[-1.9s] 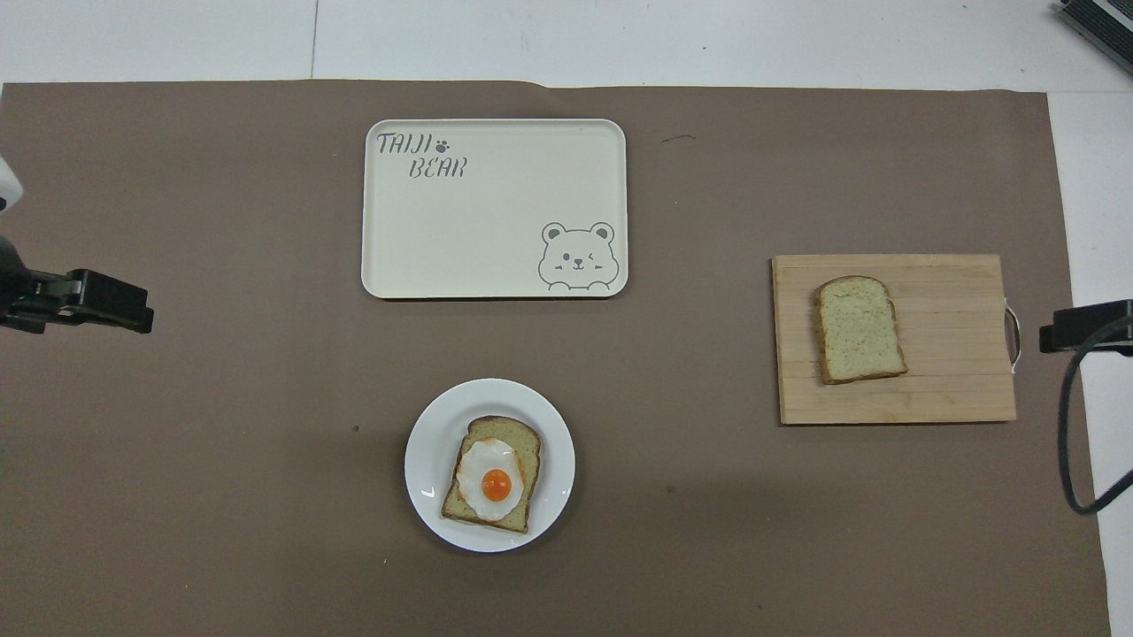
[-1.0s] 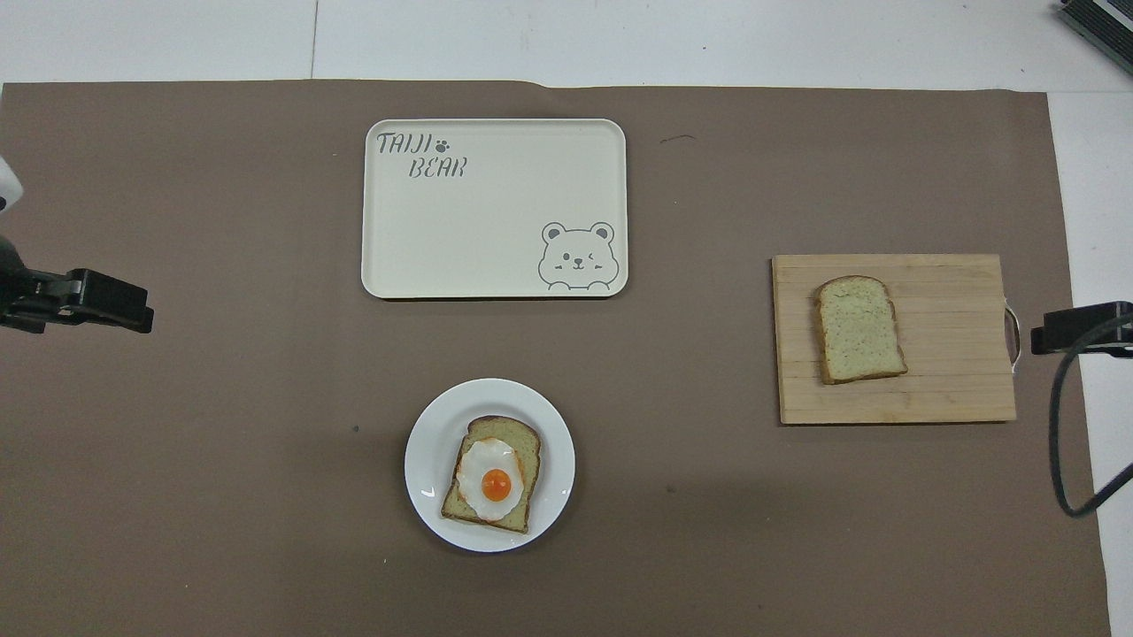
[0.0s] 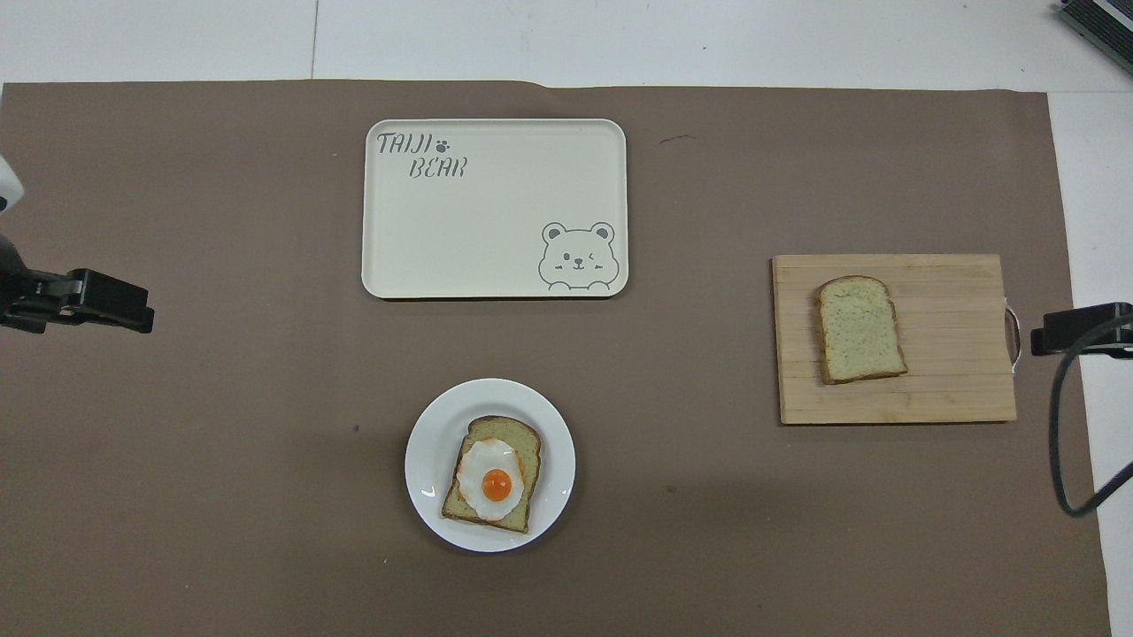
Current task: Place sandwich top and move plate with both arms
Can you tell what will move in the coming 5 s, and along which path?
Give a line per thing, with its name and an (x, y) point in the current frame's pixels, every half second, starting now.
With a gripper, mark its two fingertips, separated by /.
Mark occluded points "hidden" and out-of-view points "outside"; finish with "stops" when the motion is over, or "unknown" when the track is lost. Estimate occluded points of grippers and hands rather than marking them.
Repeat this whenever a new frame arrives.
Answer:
robot's right gripper: outside/(1041, 342) outside/(1041, 343) outside/(1041, 339) outside/(1036, 337) (1085, 308)/(989, 306) (995, 292)/(921, 301) (949, 300)/(885, 311) (918, 317)/(861, 331) (917, 318)/(862, 334) (890, 326)/(860, 333) (881, 327)/(873, 329)

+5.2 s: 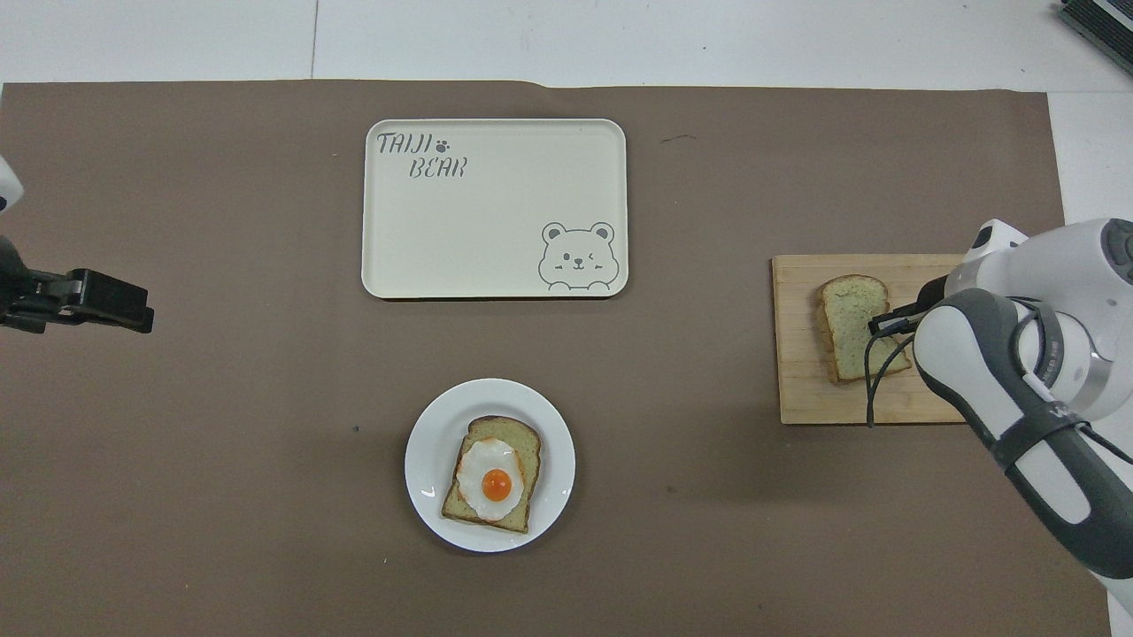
plain bread slice: (864, 327) (855, 329) (843, 330) (847, 328) (842, 322) (776, 322) (658, 340) (554, 394) (500, 441) (488, 457) (490, 460)
robot's right gripper: (880, 327)/(874, 328) (879, 326)/(873, 328) (882, 322)/(879, 323) (888, 319)/(885, 320) (893, 314)/(890, 315) (824, 315)/(820, 315) (699, 335)/(696, 335) (597, 392)/(593, 391) (542, 444)/(538, 444) (522, 464)/(518, 463) (529, 467)/(525, 467)

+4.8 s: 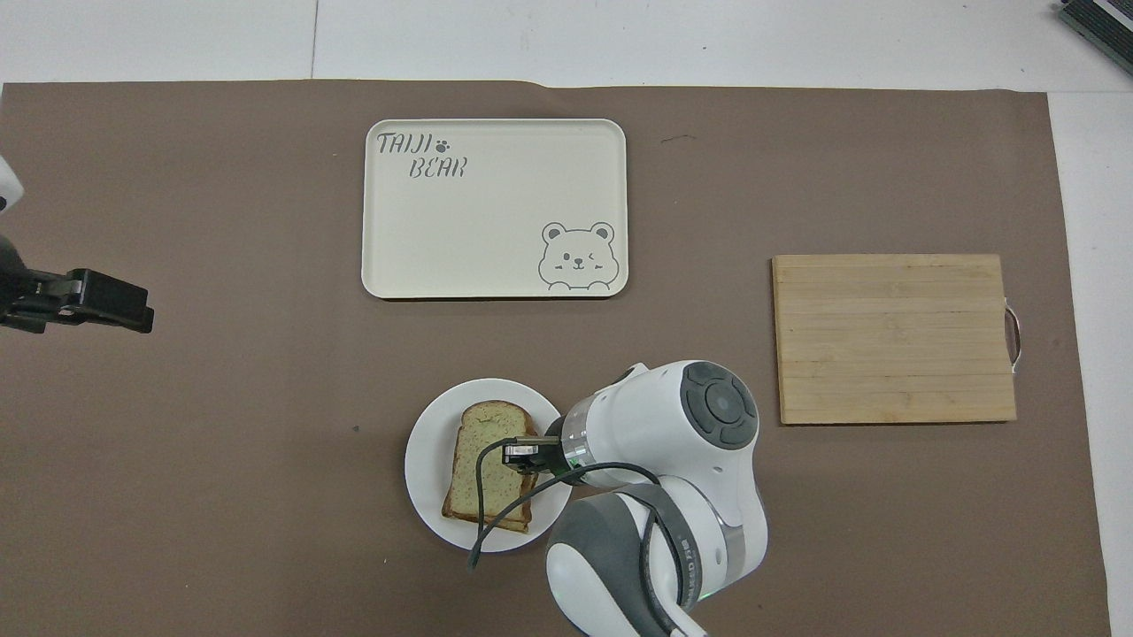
robot's left gripper: (140, 320)/(41, 322) (140, 320)/(41, 322) (144, 321)/(44, 322) (148, 320)/(48, 321) (185, 330)/(93, 331) (253, 374)/(181, 368) (300, 429)/(241, 415) (319, 456)/(269, 434) (348, 471)/(305, 453) (376, 468)/(341, 459) (414, 463)/(384, 460)
robot's right gripper: (527, 465)/(523, 465) (528, 462)/(524, 462) (540, 460)/(511, 461) (590, 414)/(528, 418) (674, 349)/(608, 350) (713, 328)/(641, 324) (797, 319)/(714, 309) (895, 318)/(806, 302) (1023, 322)/(927, 301) outside/(1053, 328) outside/(1051, 337)

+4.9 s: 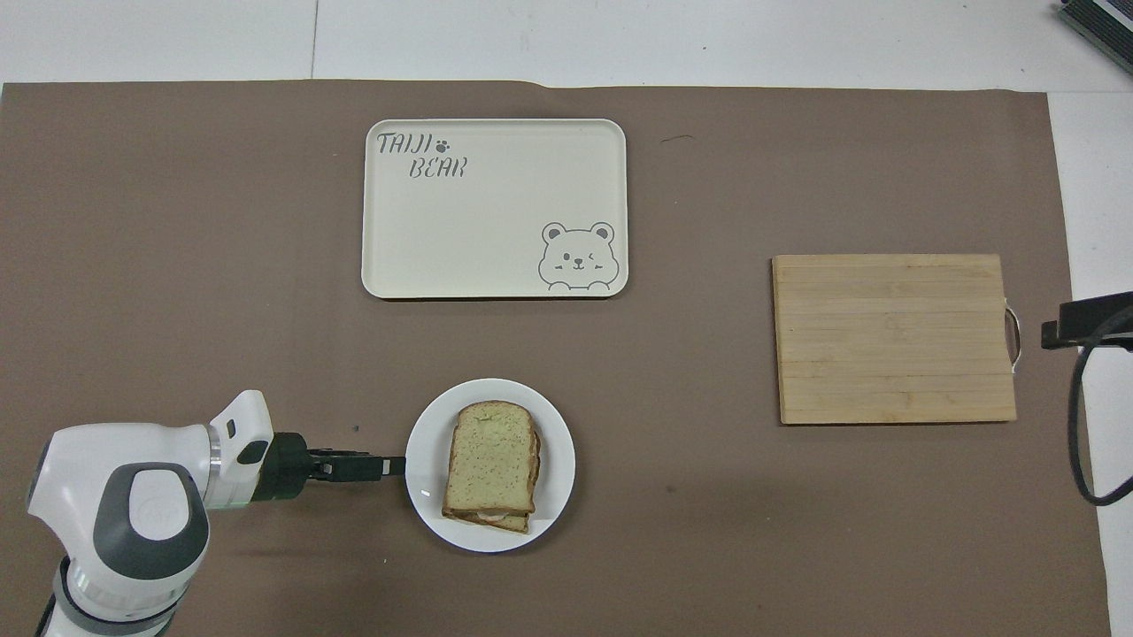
plain bread slice: (490, 458) (490, 458) (490, 458) (492, 459) (489, 459) (474, 447) (466, 419) (458, 361) (449, 312) (442, 267) (437, 246)
white round plate: (490, 465) (490, 465) (490, 465) (492, 465) (488, 464) (473, 454) (465, 426) (456, 368) (447, 321) (439, 277) (433, 257)
bread slice with egg: (492, 474) (492, 474) (492, 474) (493, 474) (491, 473) (476, 463) (470, 435) (461, 377) (454, 330) (446, 286) (439, 267)
fried egg: (490, 480) (490, 480) (490, 480) (492, 480) (489, 478) (474, 468) (468, 440) (459, 383) (452, 333) (445, 290) (439, 269)
robot's left gripper: (402, 462)/(369, 458) (427, 468)/(407, 467) (433, 469)/(419, 468) (429, 469)/(428, 468) (427, 468)/(426, 468) (411, 461)/(409, 461) (402, 436)/(401, 436) (391, 381)/(390, 381) (383, 335)/(383, 336) (371, 289)/(370, 290) (366, 268)/(364, 269)

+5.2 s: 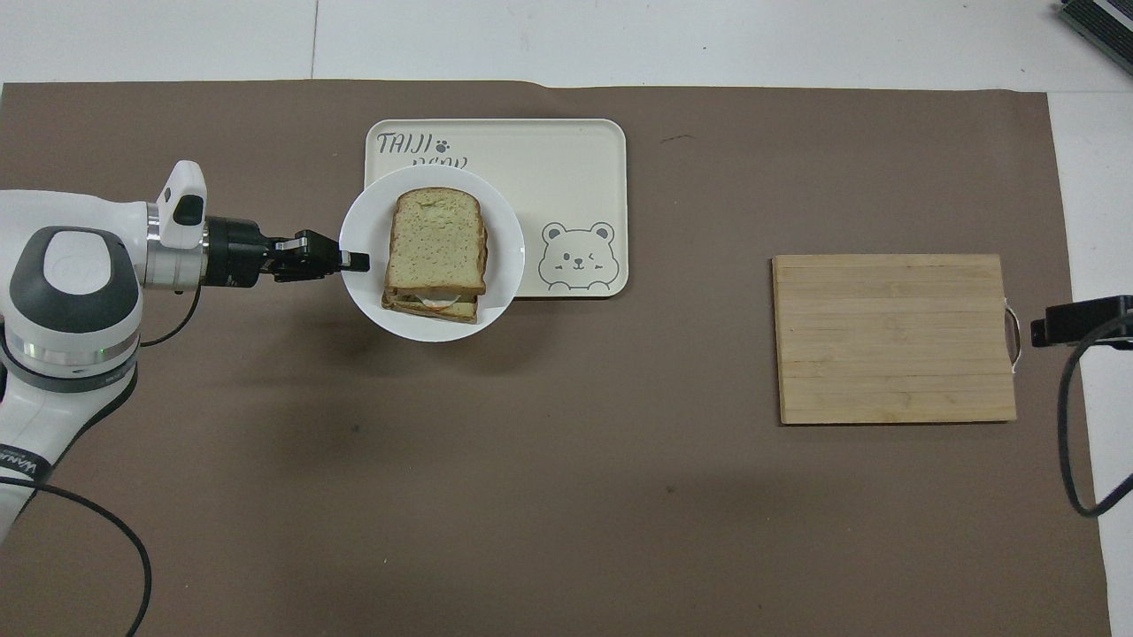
plain bread slice: (436, 242) (434, 225) (443, 230) (468, 221) (476, 218) stops
white round plate: (432, 253) (432, 237) (443, 242) (468, 231) (476, 227) stops
bread slice with egg: (436, 264) (436, 246) (445, 251) (470, 240) (478, 235) stops
fried egg: (436, 265) (436, 248) (445, 253) (468, 244) (476, 239) stops
robot's left gripper: (364, 261)/(363, 262) (365, 247)/(363, 248) (378, 248)/(377, 249) (405, 233)/(404, 234) (415, 231)/(414, 232) (423, 233)/(421, 234) (419, 216)/(407, 228) (385, 195)/(370, 215) (342, 204)/(304, 219) (267, 212)/(206, 217) (184, 239)/(100, 238)

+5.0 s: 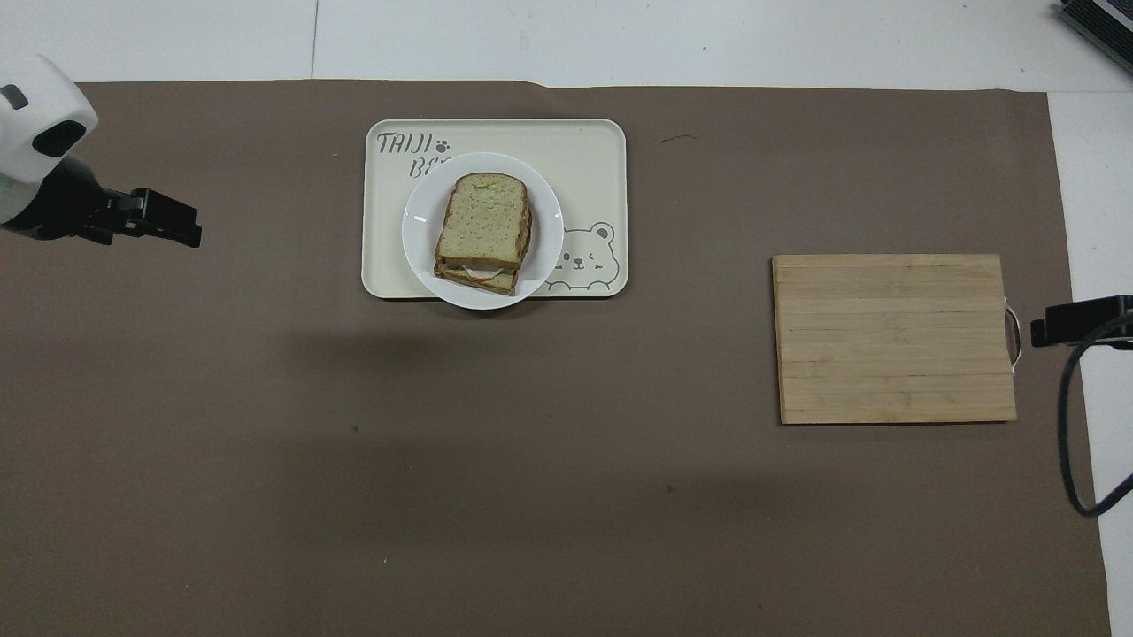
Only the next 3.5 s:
robot's left gripper: (190, 237)/(107, 235) (120, 271)/(18, 275) (111, 290)/(6, 295) (114, 290)/(9, 295) (118, 291)/(13, 295) (93, 289)/outside (90, 297)/outside (87, 299)/outside

